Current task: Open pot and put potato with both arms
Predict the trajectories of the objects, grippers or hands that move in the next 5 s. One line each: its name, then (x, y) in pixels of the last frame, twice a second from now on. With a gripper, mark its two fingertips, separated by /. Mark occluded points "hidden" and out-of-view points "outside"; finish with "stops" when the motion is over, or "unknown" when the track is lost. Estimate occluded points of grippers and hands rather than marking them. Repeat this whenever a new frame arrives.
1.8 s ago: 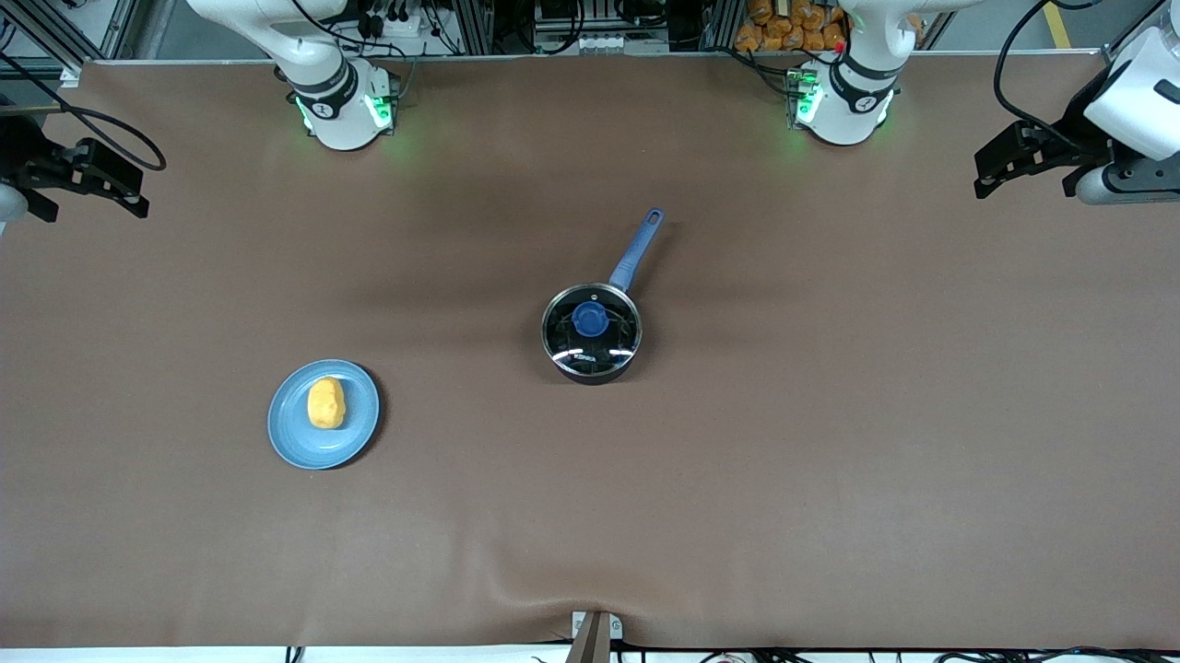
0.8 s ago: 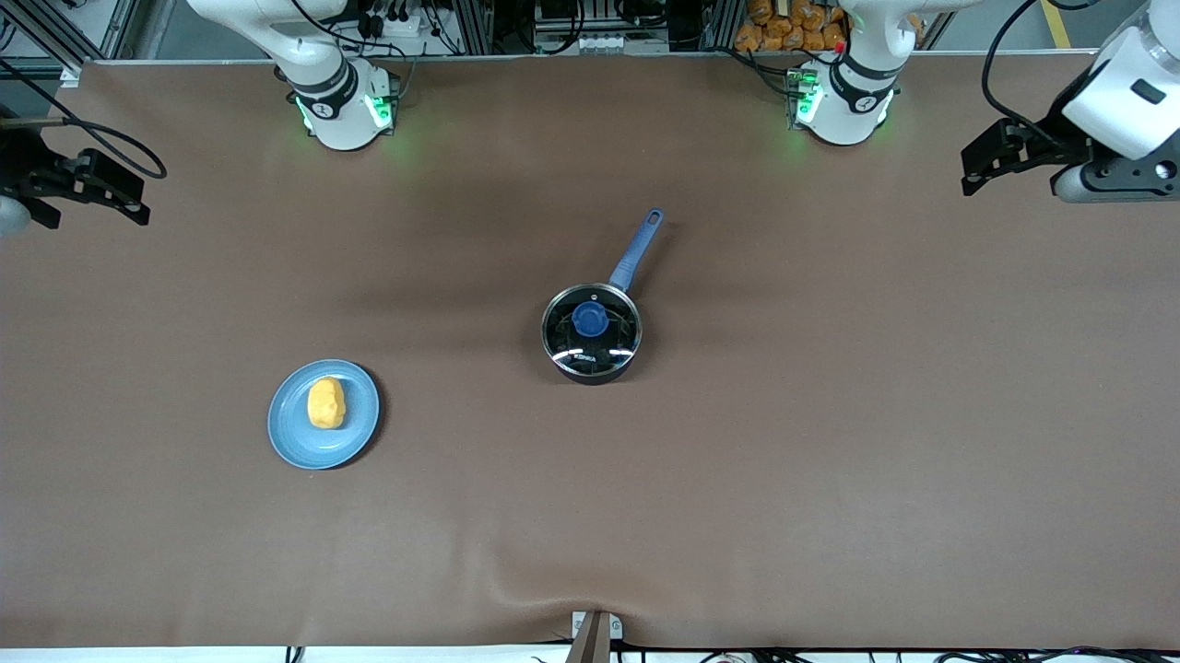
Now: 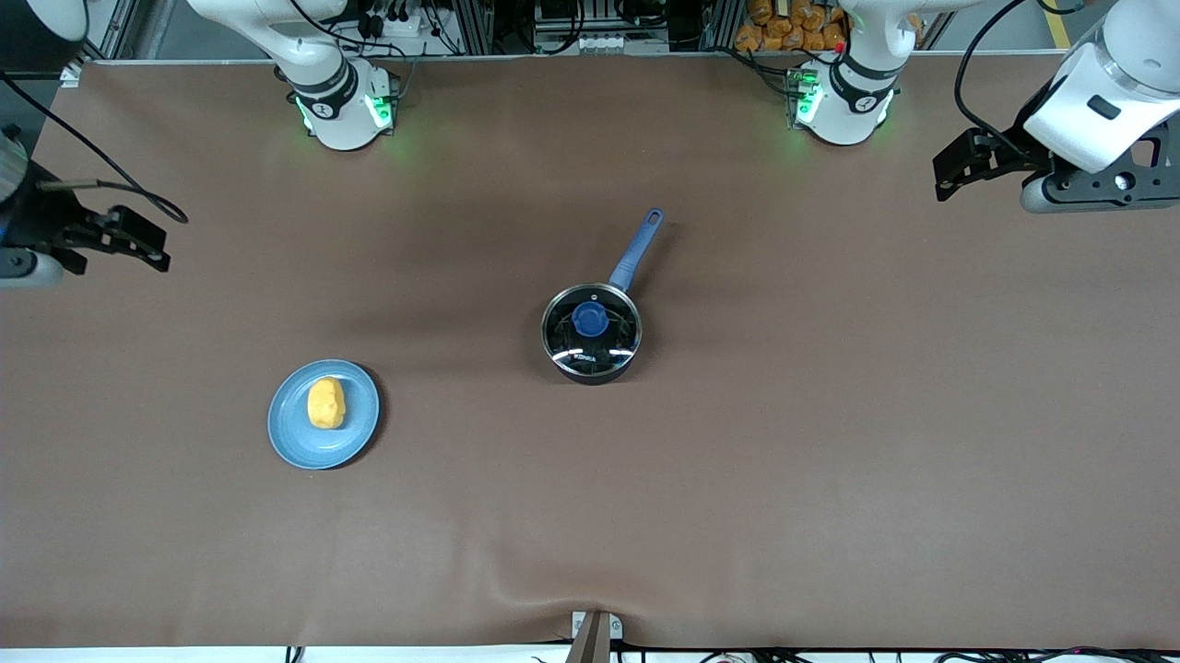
glass lid with blue knob: (592, 330) (592, 330) (592, 330) (592, 330) (592, 330) (592, 330) (592, 330) (592, 330) (592, 330) (641, 328) (738, 327)
robot's left gripper: (941, 195)/(1021, 192) (941, 195)/(1021, 192) (878, 214)/(955, 210) (675, 278)/(738, 261) (581, 324)/(633, 300) (566, 338)/(611, 311) (566, 336)/(612, 313) (567, 333)/(607, 313) (572, 331)/(602, 317) (603, 319)/(637, 303) (724, 325)/(763, 311)
robot's right gripper: (89, 269)/(165, 266) (127, 297)/(196, 293) (175, 339)/(236, 337) (214, 371)/(269, 369) (257, 387)/(308, 385) (273, 400)/(322, 398) (291, 407)/(338, 405) (307, 412)/(352, 410) (308, 407)/(354, 406) (312, 406)/(352, 405) (306, 402)/(334, 401)

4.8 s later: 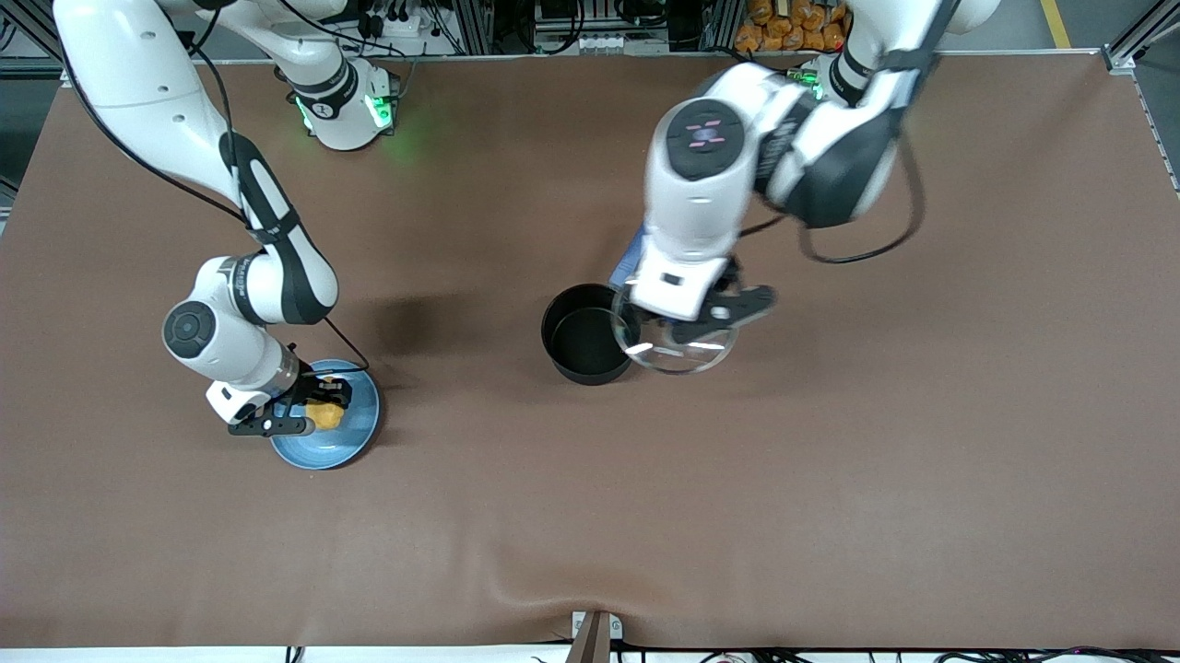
glass lid with blue knob: (677, 326) (795, 336) (878, 365) (881, 376) (880, 382) stops
yellow potato: (324, 405) (316, 395) (345, 374) (463, 336) (539, 324) (574, 338) (587, 339) (588, 345) stops
robot's left gripper: (660, 320)/(696, 305) (799, 338)/(837, 325) (873, 372)/(908, 361) (875, 384)/(906, 374) (871, 387)/(901, 379) (866, 392)/(907, 381) (928, 375)/(986, 361) (972, 275)/(1046, 262) (975, 206)/(1057, 201) (990, 197)/(1074, 196) (994, 197)/(1078, 195)
robot's right gripper: (316, 404)/(343, 403) (293, 399)/(322, 397) (340, 370)/(372, 369) (449, 326)/(483, 330) (548, 306)/(579, 311) (565, 334)/(595, 338) (578, 332)/(606, 336) (578, 339)/(605, 343) (567, 337)/(613, 343) (559, 345)/(607, 353) (517, 315)/(570, 323)

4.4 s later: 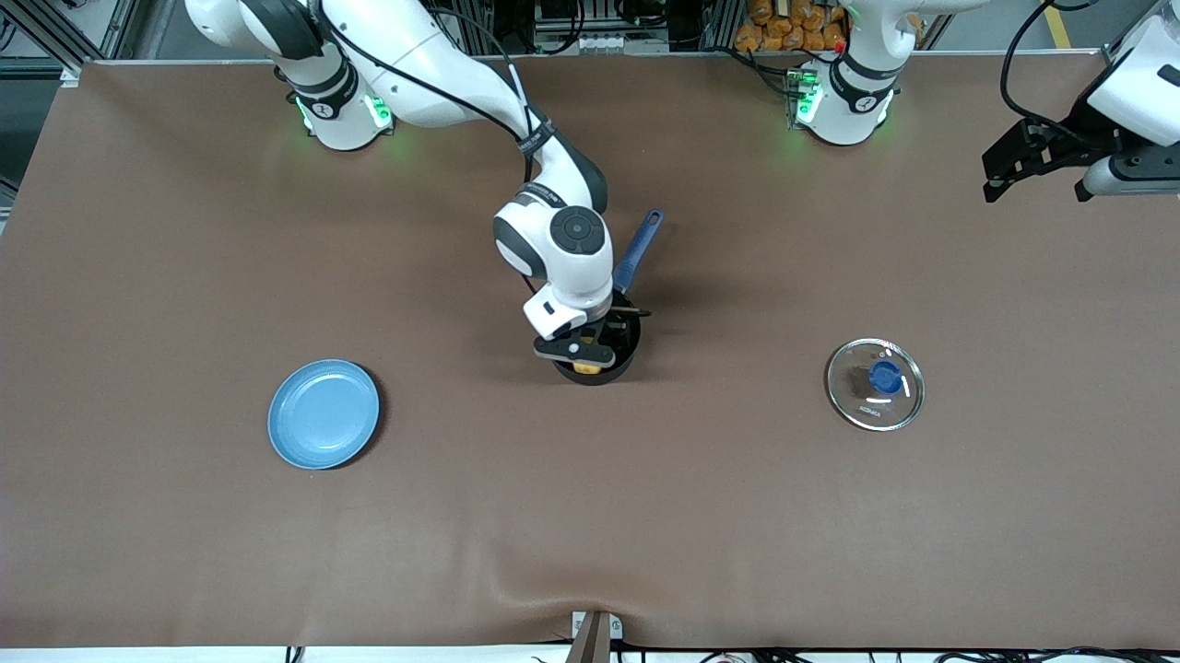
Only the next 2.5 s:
robot's right gripper: (564, 343)/(611, 350) (530, 323)/(581, 332) (373, 285)/(436, 290) (195, 244)/(274, 242) (95, 242)/(176, 243) (72, 237)/(151, 239)

